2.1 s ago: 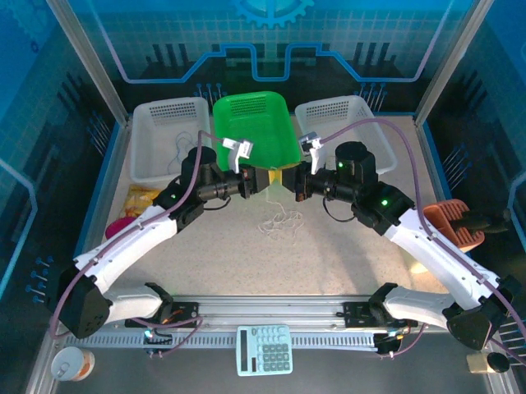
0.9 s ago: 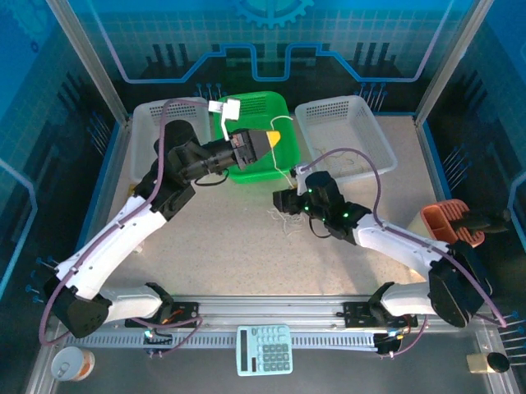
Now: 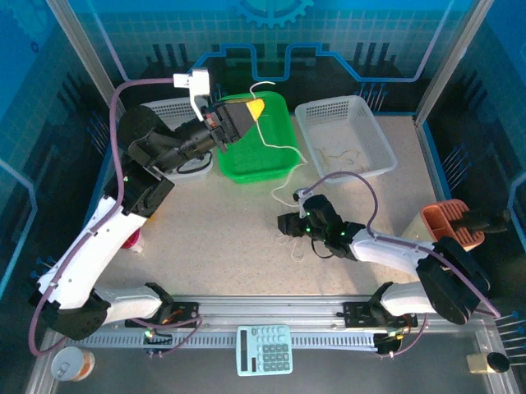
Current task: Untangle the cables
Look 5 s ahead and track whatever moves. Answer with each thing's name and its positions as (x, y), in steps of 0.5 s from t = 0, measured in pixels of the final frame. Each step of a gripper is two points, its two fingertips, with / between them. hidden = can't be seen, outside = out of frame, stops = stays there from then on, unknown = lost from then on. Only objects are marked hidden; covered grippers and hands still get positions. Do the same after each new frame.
thin white cable: (286, 148) (273, 135) (269, 105) (264, 129) (258, 155) stops
thin white cable: (288, 240) (288, 240) (288, 240) (288, 240) (288, 240) (288, 240) (288, 240) (288, 237) (285, 224) (282, 207) (280, 202)
thin white cable: (292, 243) (292, 243) (292, 243) (292, 243) (292, 243) (292, 243) (292, 243) (291, 240) (289, 228) (286, 214) (282, 209)
robot's left gripper: (262, 102)/(262, 102) (263, 95)/(263, 95) (249, 73)/(250, 73) (255, 94)/(256, 93) (238, 98)/(260, 87) (239, 142)/(259, 134) (232, 191)/(252, 183) (232, 189)/(251, 180) (234, 187)/(252, 176) (252, 181)/(260, 169) (263, 184)/(270, 173)
robot's right gripper: (280, 218)/(293, 215) (287, 208)/(304, 204) (300, 212)/(318, 209) (299, 219)/(318, 216) (298, 222)/(317, 219) (296, 228)/(313, 225) (290, 238)/(308, 232) (288, 239)/(298, 235) (291, 218)/(291, 218) (290, 203)/(291, 203) (288, 199)/(288, 199)

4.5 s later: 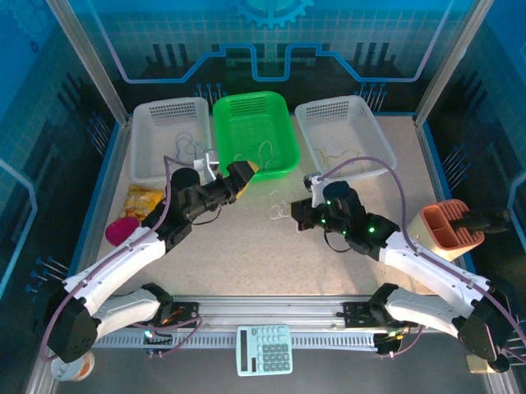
thin white cable: (282, 208) (280, 202) (279, 198) (281, 194) (287, 184) (289, 163) (289, 160) (292, 166) (295, 160) (286, 143) (280, 131)
robot's left gripper: (248, 180)/(257, 168) (263, 183)/(269, 173) (267, 183)/(273, 175) (271, 179)/(273, 176) (277, 146)/(277, 146) (281, 125)/(281, 125) (281, 121)/(281, 121) (281, 117)/(281, 117) (281, 113)/(281, 113) (275, 99)/(275, 98) (260, 68)/(260, 68)
robot's right gripper: (291, 205)/(292, 205) (288, 200)/(288, 200) (286, 197)/(286, 197) (285, 196)/(285, 196) (280, 207)/(290, 205) (280, 210)/(295, 206) (287, 203)/(304, 199) (282, 193)/(298, 188) (283, 185)/(286, 184) (287, 194)/(288, 193) (293, 202)/(293, 202)

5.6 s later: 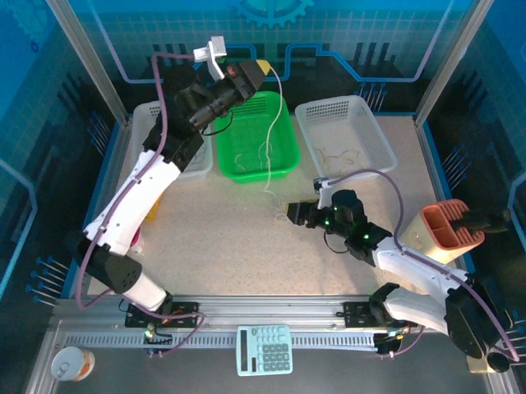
thin white cable: (271, 129) (273, 97) (266, 128) (260, 154) stops
thin white cable: (282, 212) (282, 212) (282, 212) (282, 212) (282, 212) (282, 212) (281, 211) (280, 204) (280, 195) (281, 186) (274, 190)
robot's left gripper: (266, 65)/(266, 64) (264, 51)/(264, 51) (260, 84)/(260, 84) (246, 104)/(267, 92) (235, 99)/(256, 87) (227, 168)/(241, 154) (223, 171)/(234, 157) (223, 171)/(235, 157) (230, 173)/(242, 160) (241, 172)/(250, 161) (256, 169)/(260, 165)
robot's right gripper: (288, 205)/(300, 203) (296, 208)/(310, 206) (302, 211)/(317, 209) (303, 215)/(319, 214) (299, 216)/(315, 215) (283, 217)/(298, 214) (281, 219)/(290, 217) (284, 197)/(284, 197) (290, 178)/(290, 177) (289, 180)/(289, 179) (285, 184)/(285, 184)

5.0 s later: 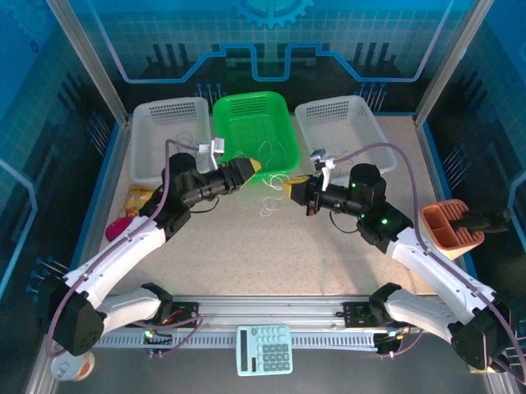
thin white cable: (274, 190) (273, 188) (275, 192) (277, 193) (276, 195) (275, 190) (278, 174) (279, 170) (280, 166) (281, 161) (275, 150)
robot's left gripper: (255, 170)/(260, 165) (267, 171)/(271, 168) (272, 176)/(275, 173) (270, 179)/(274, 175) (269, 179)/(271, 176) (271, 175)/(271, 175) (273, 158)/(273, 158) (272, 148)/(272, 148) (271, 139)/(272, 139) (274, 139)/(274, 139) (265, 113)/(265, 113)
robot's right gripper: (285, 184)/(285, 184) (282, 184)/(283, 184) (283, 184)/(283, 183) (283, 183)/(284, 182) (284, 182)/(284, 181) (284, 182)/(285, 182) (290, 180)/(291, 180) (288, 192)/(301, 184) (283, 195)/(296, 187) (279, 180)/(279, 180) (294, 197)/(295, 197)

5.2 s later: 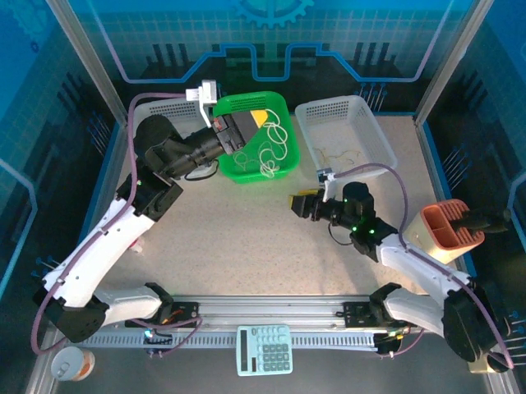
thin white cable: (273, 146) (278, 150) (279, 147) (281, 147) (274, 142) (259, 134) (254, 136) (249, 144) (243, 144) (240, 149) (257, 156)
robot's left gripper: (265, 114)/(265, 114) (268, 122)/(269, 121) (270, 122)/(270, 122) (268, 112)/(268, 112) (251, 95)/(251, 95) (210, 68)/(210, 68) (197, 73)/(197, 73) (189, 77)/(189, 77) (180, 91)/(180, 91) (171, 96)/(171, 95) (169, 136)/(169, 136)
robot's right gripper: (290, 197)/(299, 194) (274, 186)/(290, 171) (273, 173)/(273, 173) (291, 201)/(291, 201) (302, 209)/(302, 209) (302, 211)/(303, 211) (307, 208)/(307, 208) (301, 209)/(301, 209) (306, 203)/(307, 203) (308, 204)/(308, 204) (325, 194)/(325, 194)

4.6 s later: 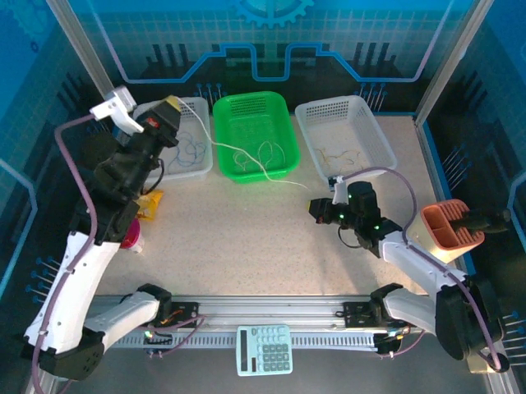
thin white cable: (239, 150) (262, 158) (284, 166) (287, 170) (259, 176) (246, 186) (243, 186) (247, 177) (251, 171) (255, 168) (258, 165)
robot's left gripper: (173, 98)/(173, 98) (169, 137)/(169, 137) (174, 163)/(184, 155) (199, 177)/(206, 162) (231, 176)/(227, 154) (240, 175)/(232, 152) (240, 174)/(235, 158) (239, 164)/(239, 164) (240, 154)/(240, 154) (248, 149)/(248, 149) (248, 148)/(248, 148)
robot's right gripper: (308, 204)/(309, 204) (325, 193)/(325, 193) (306, 174)/(307, 174) (296, 168)/(296, 168) (272, 167)/(272, 167) (253, 173)/(254, 173) (251, 174)/(252, 174) (254, 178)/(254, 177) (287, 183)/(305, 174) (274, 186)/(286, 177) (264, 183)/(273, 176)

